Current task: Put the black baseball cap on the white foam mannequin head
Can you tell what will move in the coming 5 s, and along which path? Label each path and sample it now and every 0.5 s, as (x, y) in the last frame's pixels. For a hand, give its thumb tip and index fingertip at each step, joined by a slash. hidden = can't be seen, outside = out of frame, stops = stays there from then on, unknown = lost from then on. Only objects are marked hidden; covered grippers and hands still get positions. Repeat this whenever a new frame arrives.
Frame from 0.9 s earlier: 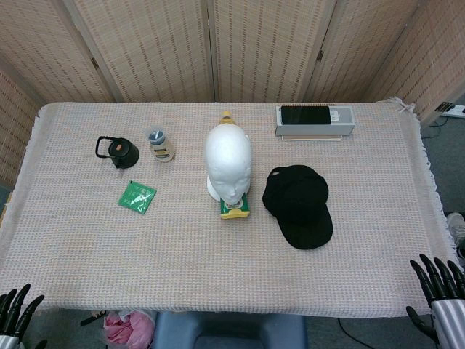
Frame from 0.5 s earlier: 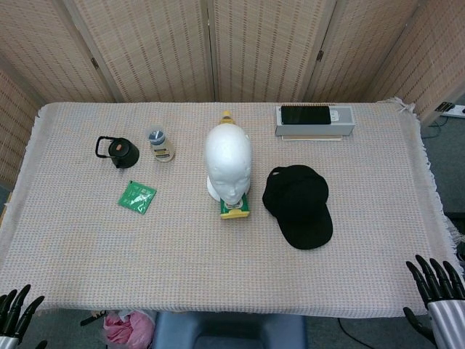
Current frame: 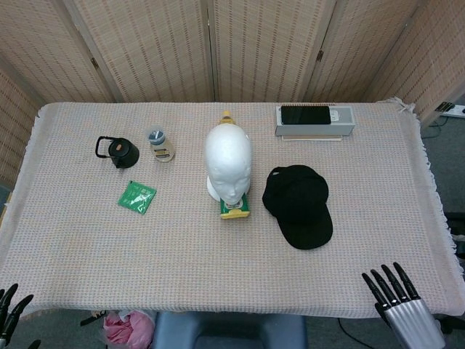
black baseball cap: (298, 205) (298, 205) (298, 205) (298, 205) (298, 205) (298, 205) (298, 204) (299, 202) (307, 182) (314, 158) (285, 143)
left robot hand: (39, 340)/(32, 296) (33, 342)/(23, 298) (29, 344)/(17, 300) (21, 343)/(8, 299) (17, 343)/(2, 298) (10, 344)/(0, 300) (9, 343)/(0, 300) outside outside outside outside
right robot hand: (376, 305)/(363, 274) (349, 291)/(328, 262) (329, 267)/(316, 249) (315, 252)/(305, 241) (309, 244)/(300, 235) (305, 238)/(297, 232) (307, 235)/(301, 230) (310, 228)/(304, 222) (327, 211)/(323, 203) (334, 192)/(329, 183) (302, 186)/(295, 178)

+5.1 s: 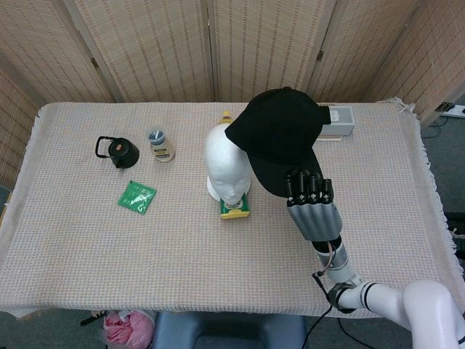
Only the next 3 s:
black baseball cap: (279, 140) (230, 136) (230, 139) (225, 153) (230, 162) (231, 167) (231, 167)
right robot hand: (296, 185)/(288, 177) (238, 182)/(228, 174) (229, 181)/(219, 172) (222, 193)/(212, 187) (229, 201)/(218, 191) (254, 210)/(240, 187) (325, 226)/(310, 198)

